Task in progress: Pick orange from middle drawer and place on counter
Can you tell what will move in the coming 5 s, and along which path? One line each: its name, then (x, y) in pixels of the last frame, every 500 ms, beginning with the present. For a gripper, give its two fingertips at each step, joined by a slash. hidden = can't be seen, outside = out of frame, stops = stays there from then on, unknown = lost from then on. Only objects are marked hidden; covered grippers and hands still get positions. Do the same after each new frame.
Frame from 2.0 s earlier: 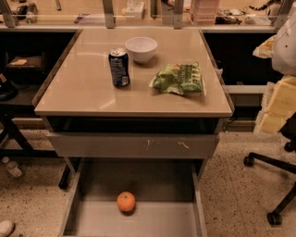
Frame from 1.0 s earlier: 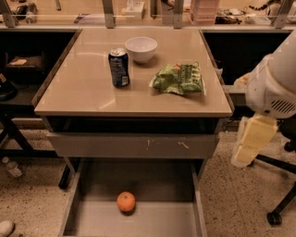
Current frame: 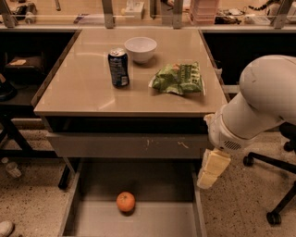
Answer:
robot gripper: (202, 187)/(204, 118) (187, 198)/(191, 134) (173, 210)/(179, 150) (164, 215)/(171, 158) (162, 217)/(169, 161) (147, 223)/(155, 169) (134, 220)/(143, 170) (130, 222)/(140, 171) (125, 222)/(135, 172) (120, 223)/(130, 174) (119, 224)/(129, 176)

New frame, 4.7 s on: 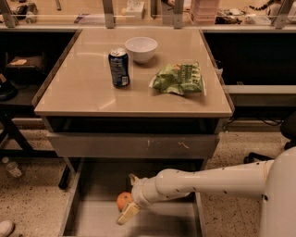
orange: (126, 202) (126, 202) (126, 202) (126, 202) (126, 202) (126, 203) (125, 203) (122, 201) (118, 196) (110, 185) (104, 176)
robot gripper: (118, 224)/(129, 175) (119, 224)/(130, 176) (121, 225)/(131, 178) (121, 227)/(133, 180) (122, 224)/(132, 184) (122, 219)/(130, 188) (122, 215)/(128, 192) (118, 213)/(125, 189) (114, 209)/(122, 184) (105, 199)/(114, 173) (98, 191)/(108, 163)

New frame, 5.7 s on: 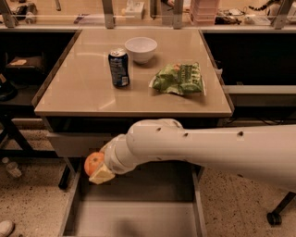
orange: (96, 165) (84, 144) (72, 124) (68, 108) (64, 93) (59, 85) (54, 83) (57, 84) (60, 85) (62, 85) (63, 85)
robot gripper: (91, 181)/(101, 151) (79, 162)/(89, 129) (69, 142)/(79, 111) (66, 125)/(74, 96) (63, 108)/(70, 81) (59, 100)/(65, 73) (53, 98)/(58, 70) (57, 98)/(61, 72) (60, 98)/(64, 73) (62, 97)/(66, 74) (62, 97)/(66, 74)

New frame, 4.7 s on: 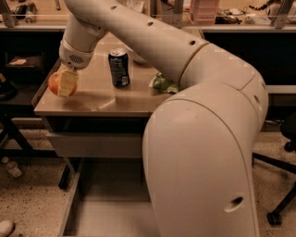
robot gripper: (62, 96)/(66, 73) (62, 97)/(66, 74) (62, 98)/(67, 75) (62, 100)/(67, 76) (62, 101)/(67, 77) (62, 101)/(67, 77) (62, 101)/(67, 77) (62, 102)/(68, 74) (62, 103)/(69, 68) (60, 97)/(68, 57) (62, 66)/(70, 30)

